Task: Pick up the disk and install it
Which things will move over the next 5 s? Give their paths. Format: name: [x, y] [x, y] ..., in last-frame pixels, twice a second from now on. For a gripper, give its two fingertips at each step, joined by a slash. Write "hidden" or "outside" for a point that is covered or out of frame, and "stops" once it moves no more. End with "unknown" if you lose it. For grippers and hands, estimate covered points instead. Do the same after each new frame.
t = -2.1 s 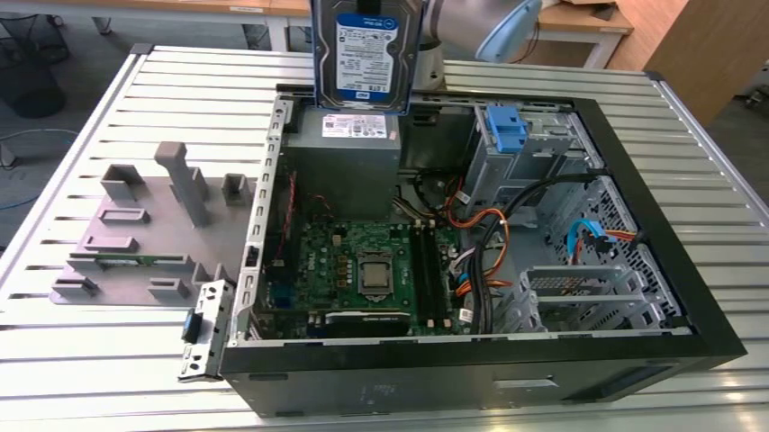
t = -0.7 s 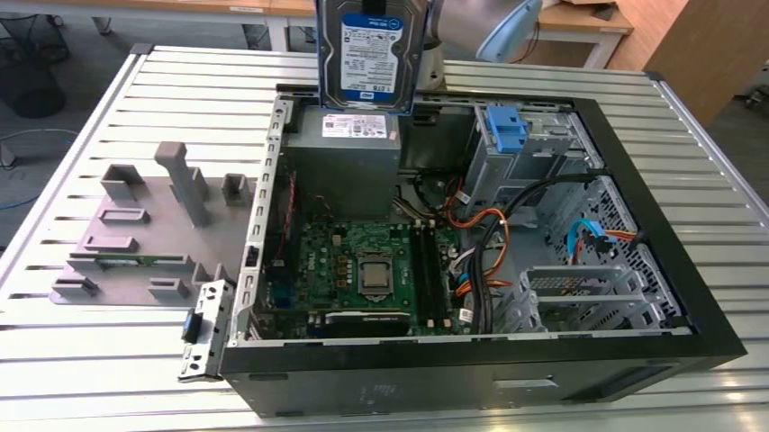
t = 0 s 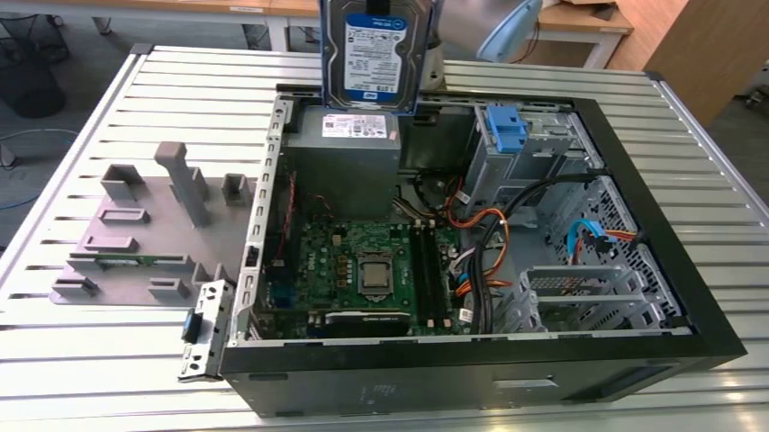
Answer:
hard disk in blue caddy: [375, 44] [380, 45] [384, 46] [387, 46] [389, 46] stops
gripper: [376, 1]/[376, 14] [381, 1]/[381, 14] [385, 1]/[385, 14] [388, 1]/[388, 14] [389, 1]/[390, 14] [391, 1]/[391, 14] stops

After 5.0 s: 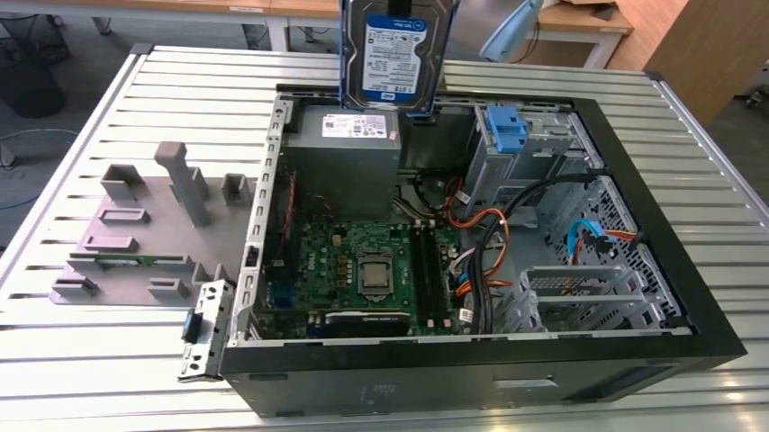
hard disk in blue caddy: [395, 46] [396, 46] [399, 46] [403, 46] [407, 46] [410, 46] [410, 46] [413, 46] [416, 47] [419, 47] [423, 47]
gripper: [396, 2]/[397, 15] [398, 2]/[398, 15] [400, 2]/[400, 15] [404, 2]/[404, 15] [409, 2]/[410, 15] [411, 2]/[412, 15] [411, 2]/[412, 15] [414, 2]/[415, 15] [419, 3]/[420, 16] [424, 3]/[426, 16] [427, 3]/[429, 16]

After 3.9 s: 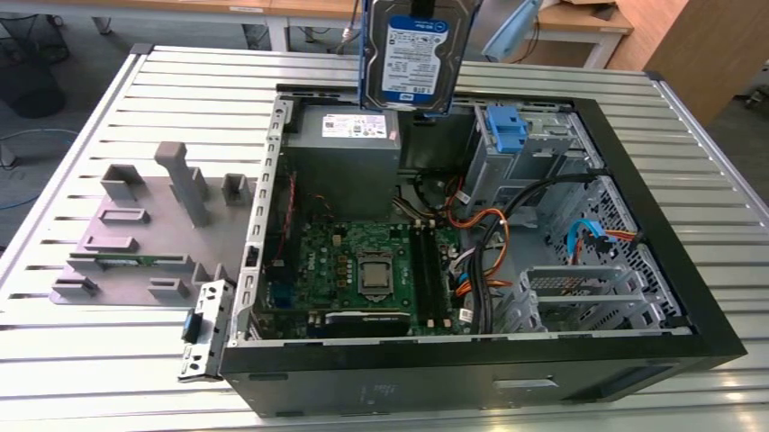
hard disk in blue caddy: [416, 47] [419, 47] [422, 47] [425, 47] [428, 47] [432, 47] [438, 47] [440, 47] stops
gripper: [418, 3]/[419, 16] [423, 3]/[425, 16] [427, 3]/[429, 16] [428, 3]/[429, 16] [431, 3]/[433, 16] [435, 4]/[437, 17] [440, 4]/[442, 17] [444, 4]/[447, 17] stops

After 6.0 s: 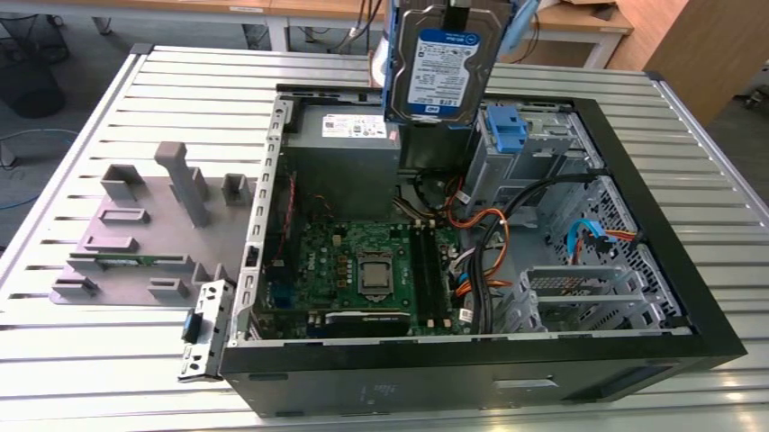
hard disk in blue caddy: [445, 58] [445, 63] [446, 69] [447, 74] [448, 79] [449, 83] [449, 86] [450, 90] [451, 95] [452, 99] [452, 104]
gripper: [448, 14]/[450, 28] [449, 20]/[452, 34] [450, 25]/[453, 40] [451, 30]/[454, 45] [452, 34]/[455, 50] [453, 38]/[456, 54] [454, 42]/[457, 58] [455, 45]/[458, 62] [456, 49]/[459, 66] [456, 54]/[460, 71] [457, 58]/[461, 76]

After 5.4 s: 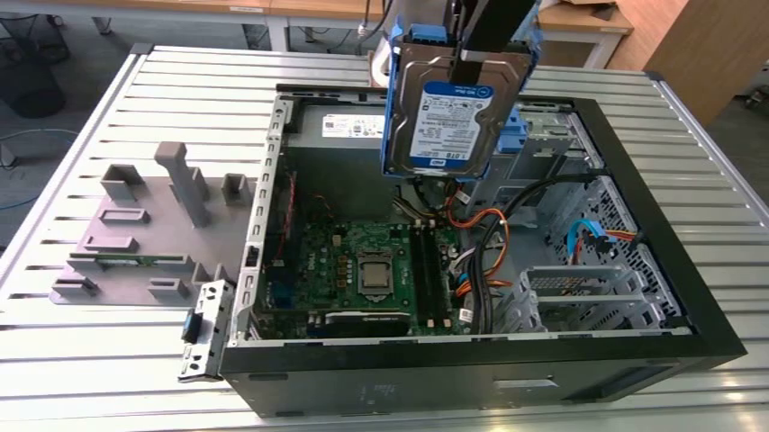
hard disk in blue caddy: [453, 108] [454, 113] [454, 117] [454, 121] [454, 124] [455, 125] [455, 127] [455, 128] [461, 128] [470, 128] [480, 128]
gripper: [458, 62]/[461, 81] [458, 67]/[461, 86] [458, 72]/[461, 92] [458, 77]/[462, 96] [458, 80]/[462, 101] [459, 83]/[462, 103] [459, 83]/[463, 104] [459, 83]/[463, 104] [463, 83]/[467, 104] [473, 84]/[477, 104] [485, 84]/[490, 104]

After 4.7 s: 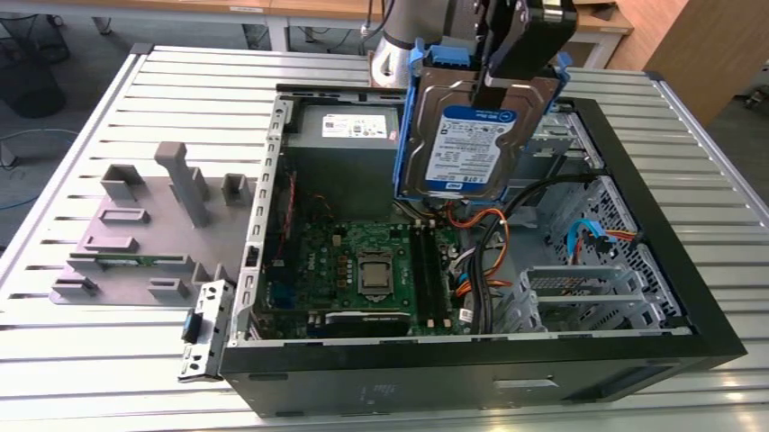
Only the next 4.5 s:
hard disk in blue caddy: [475, 128] [483, 128] [487, 128] [488, 127] [488, 128] [488, 129] [489, 133] stops
gripper: [477, 84]/[482, 104] [489, 84]/[494, 105] [492, 84]/[497, 105] [492, 83]/[498, 103] [493, 82]/[498, 102] [493, 84]/[498, 105] [493, 88]/[499, 110] [494, 93]/[499, 114] stops

